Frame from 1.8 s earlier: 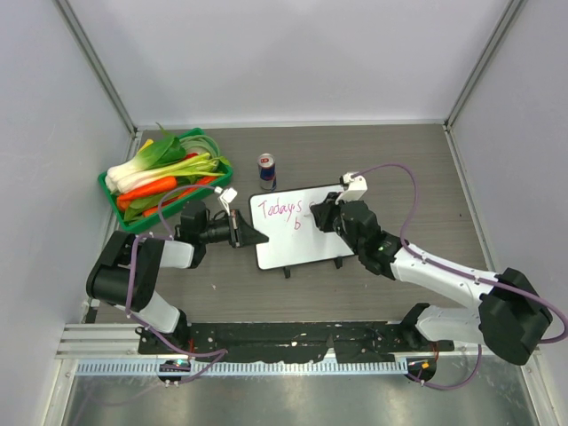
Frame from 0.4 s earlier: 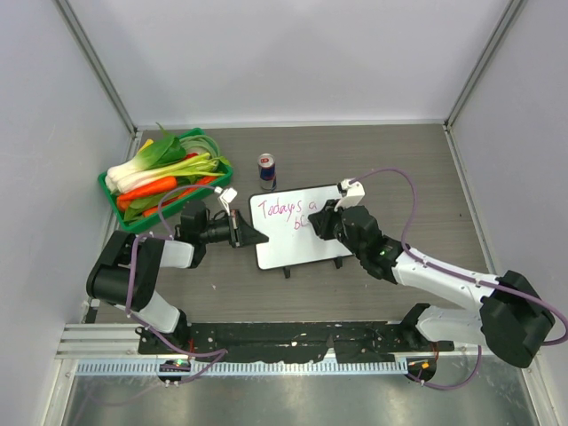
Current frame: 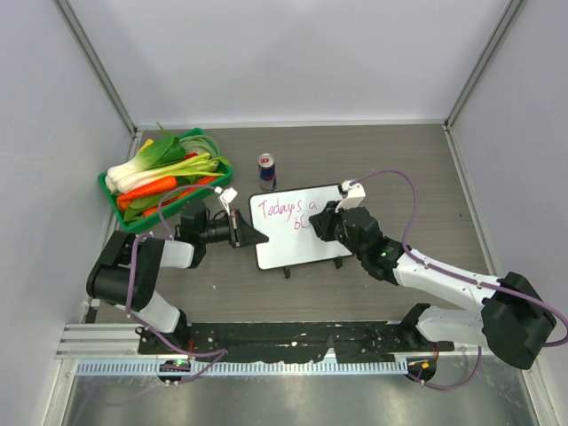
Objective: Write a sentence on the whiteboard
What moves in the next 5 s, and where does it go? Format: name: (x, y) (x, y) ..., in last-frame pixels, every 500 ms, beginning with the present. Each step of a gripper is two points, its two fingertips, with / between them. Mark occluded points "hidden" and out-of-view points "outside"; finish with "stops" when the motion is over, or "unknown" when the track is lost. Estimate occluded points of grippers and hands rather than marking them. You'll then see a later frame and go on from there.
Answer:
pink-ink marker: (317, 220) (320, 218) (319, 216) (319, 214) (320, 212) (320, 213) (320, 216) (322, 217) (327, 216) (328, 211) (325, 210)
robot's right gripper: (312, 217)/(316, 217) (316, 216)/(320, 216) (314, 214)/(318, 213) (315, 214)/(319, 213) (318, 209)/(322, 209) (315, 211)/(319, 210) (316, 215)/(320, 214) (318, 215)/(322, 215) (323, 212)/(327, 212) (325, 208)/(329, 208) (321, 207)/(325, 207)

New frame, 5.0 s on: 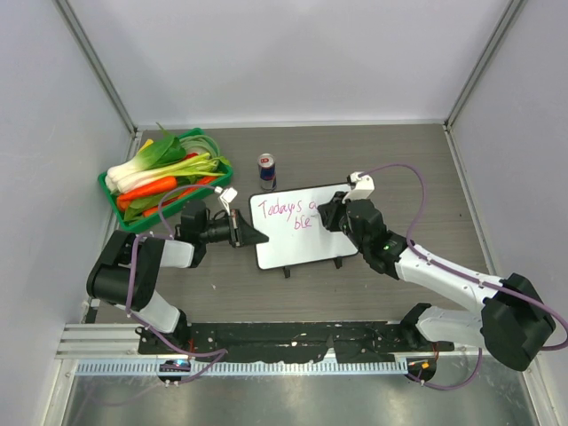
pink-ink marker: (325, 209) (325, 212) (327, 216) (330, 214) (332, 213) (335, 211) (336, 209) (336, 208) (334, 209) (336, 212) (335, 214)
robot's right gripper: (321, 207)/(325, 207) (321, 209)/(324, 209) (323, 213)/(327, 213) (322, 217)/(325, 217) (330, 210)/(333, 211) (330, 210)/(333, 210) (331, 207)/(335, 207) (331, 206)/(334, 206) (329, 207)/(332, 208) (331, 210)/(334, 211) (331, 213)/(335, 213)

